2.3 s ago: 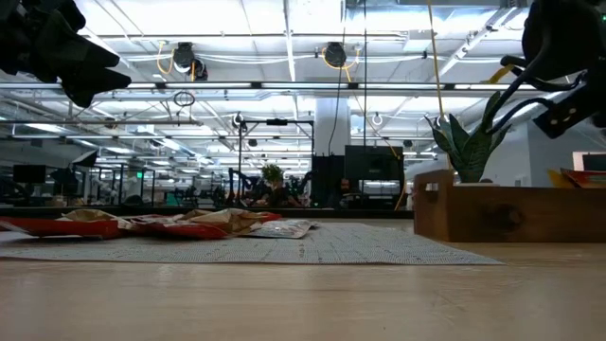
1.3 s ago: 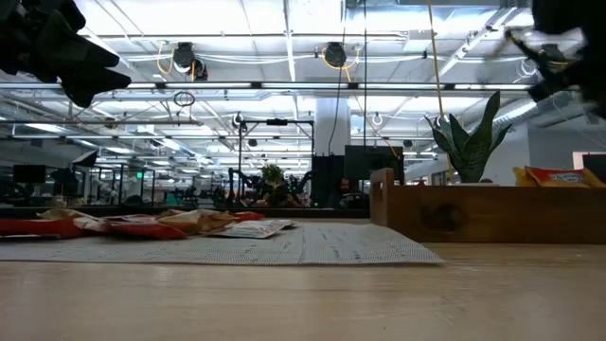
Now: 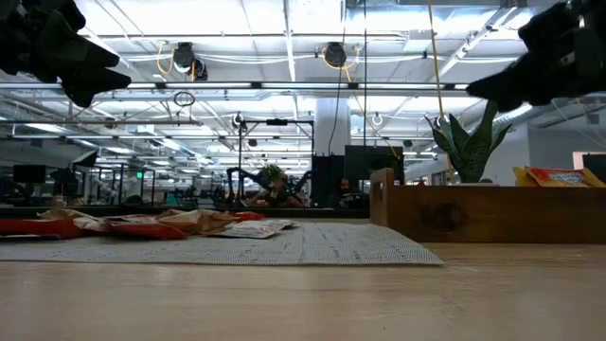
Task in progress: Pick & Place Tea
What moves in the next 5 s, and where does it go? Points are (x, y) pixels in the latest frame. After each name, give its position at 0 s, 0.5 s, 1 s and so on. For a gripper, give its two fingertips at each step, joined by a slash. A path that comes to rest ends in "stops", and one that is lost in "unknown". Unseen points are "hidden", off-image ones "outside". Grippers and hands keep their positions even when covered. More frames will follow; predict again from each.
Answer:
robot's left gripper: (131, 79)/(119, 59) (131, 79)/(119, 59) (131, 79)/(119, 59) (131, 79)/(119, 58) (139, 56)/(134, 36) (161, 99)/(167, 92) (207, 154)/(210, 161) (240, 181)/(239, 196) (239, 210)/(237, 226) (234, 219)/(234, 227) (234, 220)/(234, 220)
robot's right gripper: (466, 87)/(466, 87) (464, 104)/(464, 104) stops

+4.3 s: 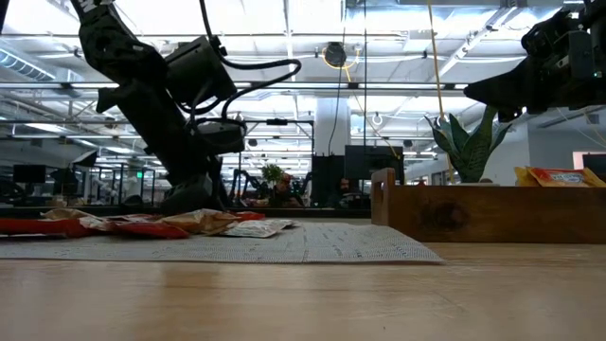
red strawberry tea packet: (244, 217) (248, 216) (251, 216) (250, 217) (256, 217) (265, 217) (267, 217) (267, 210) (273, 182) (284, 142) (303, 127)
wooden tea box: (495, 209) (495, 209) (495, 209) (495, 209) (499, 209) (505, 209) stops
grey woven placemat: (212, 242) (212, 242) (212, 242) (212, 242) (216, 242) (223, 242) stops
robot's left gripper: (236, 212)/(235, 227) (233, 226)/(233, 226) (244, 200)/(244, 202) (235, 197)/(234, 214) (235, 210)/(233, 225) (252, 211)/(251, 226) (257, 212)/(256, 227) (259, 221)/(258, 225) (258, 201)/(258, 201) (268, 127)/(268, 127) (293, 116)/(293, 116)

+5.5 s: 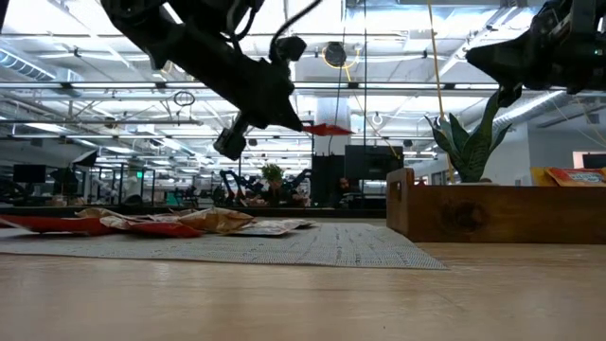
red strawberry tea packet: (327, 130) (339, 146) (362, 119) (362, 119) (361, 120) (361, 115) (400, 113) (461, 120) (498, 146) (497, 165) (497, 173)
robot's left gripper: (306, 128)/(306, 128) (321, 131)/(321, 131) (335, 109)/(335, 109) (333, 109)/(333, 109) (333, 108)/(333, 108) (333, 109)/(333, 109) (317, 109)/(317, 114) (333, 113)/(334, 117) (337, 78)/(339, 80) (337, 81)/(339, 83) (336, 86)/(338, 88)
robot's right gripper: (464, 69)/(464, 69) (438, 116)/(438, 116) (373, 108)/(373, 114) (351, 92)/(348, 111) (354, 100)/(352, 118) (346, 119)/(346, 120) (372, 82)/(372, 82) (452, 97)/(452, 97) (485, 127)/(485, 127) (479, 156)/(479, 156) (471, 151)/(469, 153)

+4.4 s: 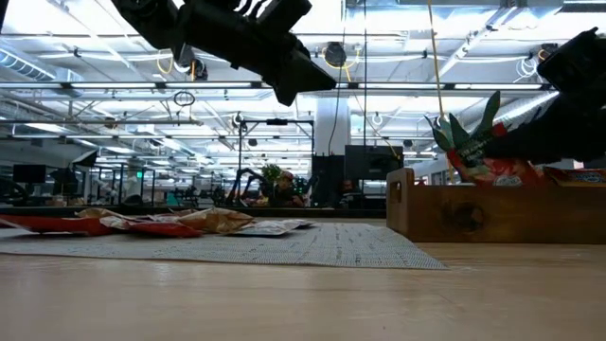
red strawberry tea packet: (497, 163) (497, 171) (496, 179) (496, 186) stops
red strawberry tea packet: (167, 218) (167, 218) (167, 218) (167, 218) (167, 218) (165, 218) (163, 218) (161, 218) (178, 192) (253, 123) (313, 117)
robot's left gripper: (337, 80)/(339, 82) (336, 84)/(338, 86) (336, 86)/(338, 88) (258, 108)/(262, 110) (155, 168)/(170, 170) (172, 193)/(187, 197) (156, 224)/(171, 230) (163, 228)/(166, 229) (180, 195)/(180, 195) (273, 121)/(273, 121) (308, 131)/(308, 132)
robot's right gripper: (483, 151)/(483, 151) (473, 156)/(471, 157) (465, 84)/(459, 90) (461, 58)/(464, 58) (457, 81)/(460, 79) (453, 83)/(457, 82) (453, 84)/(457, 82) (453, 85)/(456, 83) (453, 84)/(456, 84) (399, 113)/(403, 119) (342, 100)/(345, 108)

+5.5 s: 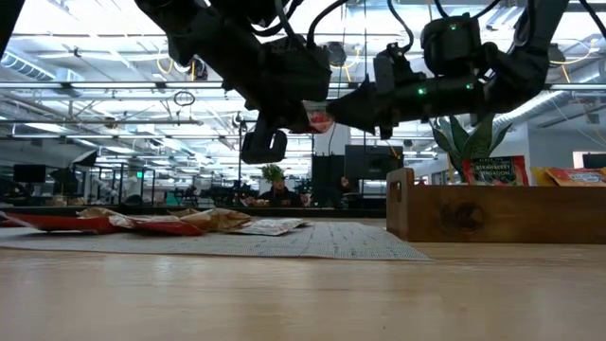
red strawberry tea packet: (316, 115) (317, 114) (399, 102) (482, 91) (501, 121) (504, 157) (502, 178) (499, 182) (494, 189) stops
robot's left gripper: (311, 127)/(311, 129) (314, 127)/(314, 128) (312, 126)/(314, 133) (302, 125)/(305, 128) (301, 128)/(304, 131) (302, 128)/(304, 131) (302, 128)/(304, 131) (302, 128)/(304, 131) (302, 128)/(304, 131) (255, 155)/(262, 159) (194, 198)/(213, 203)
robot's right gripper: (327, 109)/(331, 116) (319, 105)/(320, 107) (344, 82)/(344, 82) (480, 52)/(480, 52) (507, 99)/(507, 99) (505, 134)/(505, 134) (503, 162)/(503, 162) (497, 158)/(496, 158) (494, 134)/(482, 132) (472, 58)/(469, 57) (467, 76)/(465, 73)

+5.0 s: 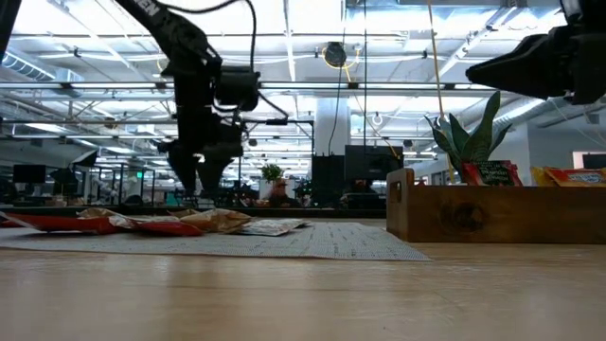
crumpled red tea packet: (187, 215) (187, 215) (187, 209) (218, 161) (301, 64) (322, 62) (331, 62) (331, 62) (332, 62) (316, 40) (312, 28)
robot's left gripper: (194, 198)/(213, 203) (168, 227)/(187, 230) (179, 228)/(189, 229) (229, 158)/(230, 158) (308, 54)/(309, 53) (331, 55)/(331, 55) (330, 62)/(331, 62) (328, 66)/(329, 66) (322, 67)/(324, 66) (317, 34)/(318, 33) (315, 22)/(315, 21)
robot's right gripper: (467, 76)/(465, 73) (460, 87)/(459, 84) (458, 93)/(458, 90) (443, 96)/(443, 95) (392, 96)/(396, 98) (326, 99)/(333, 98) (321, 81)/(330, 80) (324, 84)/(325, 84) (330, 98)/(330, 98) (344, 106)/(344, 106) (333, 72)/(334, 72)

